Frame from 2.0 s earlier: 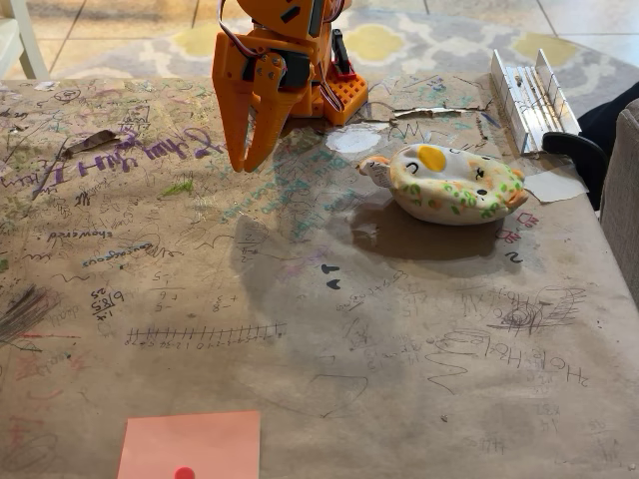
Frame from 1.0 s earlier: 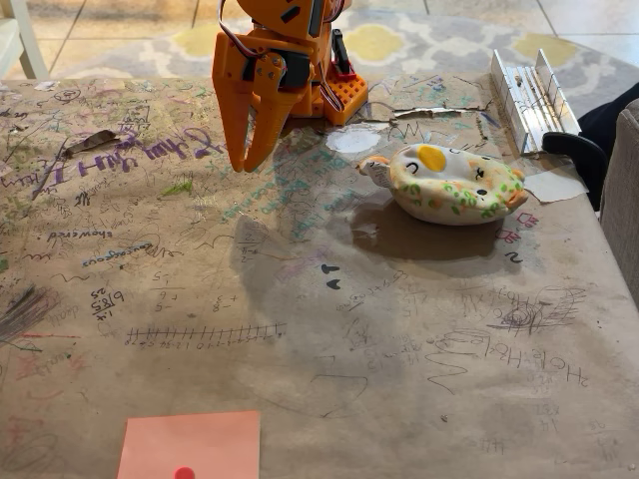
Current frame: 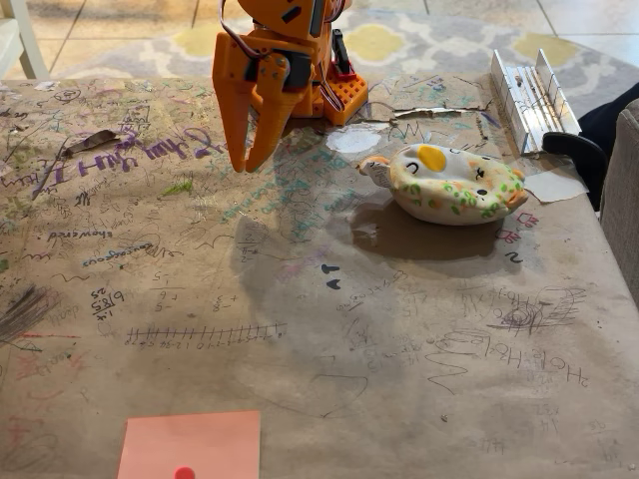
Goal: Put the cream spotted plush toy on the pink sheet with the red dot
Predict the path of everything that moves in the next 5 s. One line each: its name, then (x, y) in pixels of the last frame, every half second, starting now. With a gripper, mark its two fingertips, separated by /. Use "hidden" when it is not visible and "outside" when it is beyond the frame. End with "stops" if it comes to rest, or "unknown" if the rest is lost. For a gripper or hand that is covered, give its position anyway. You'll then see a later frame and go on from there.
cream spotted plush toy: (451, 184) (451, 184) (451, 184) (451, 184) (444, 178) (432, 169) (419, 161) hidden hidden hidden hidden
orange robot gripper: (238, 171)/(250, 172) outside outside (377, 165)/(417, 175) (382, 158)/(420, 167) (390, 148)/(425, 154) (398, 138)/(429, 141) outside outside outside outside

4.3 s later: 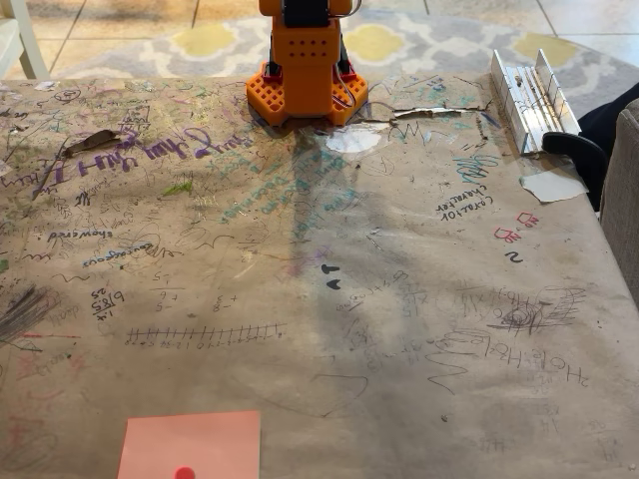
orange robot gripper: outside outside outside outside outside outside outside outside outside (321, 202)/(430, 202) (318, 303)/(418, 306)

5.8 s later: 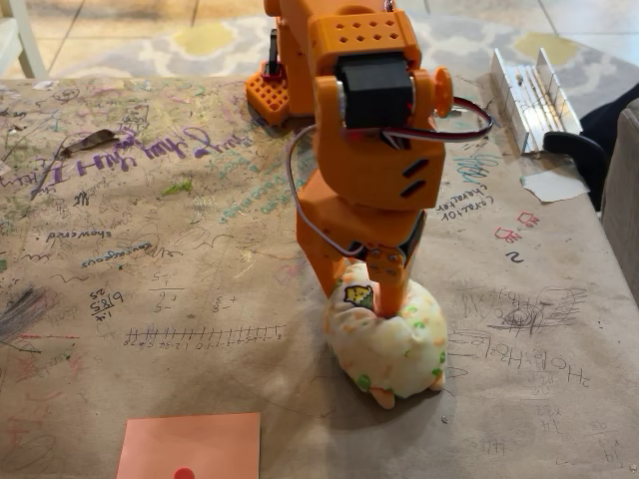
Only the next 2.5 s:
cream spotted plush toy: (384, 331) (414, 341) (471, 135) hidden hidden hidden
orange robot gripper: (334, 304)/(389, 318) (373, 293)/(415, 321) (471, 48)/(501, 62) outside outside outside

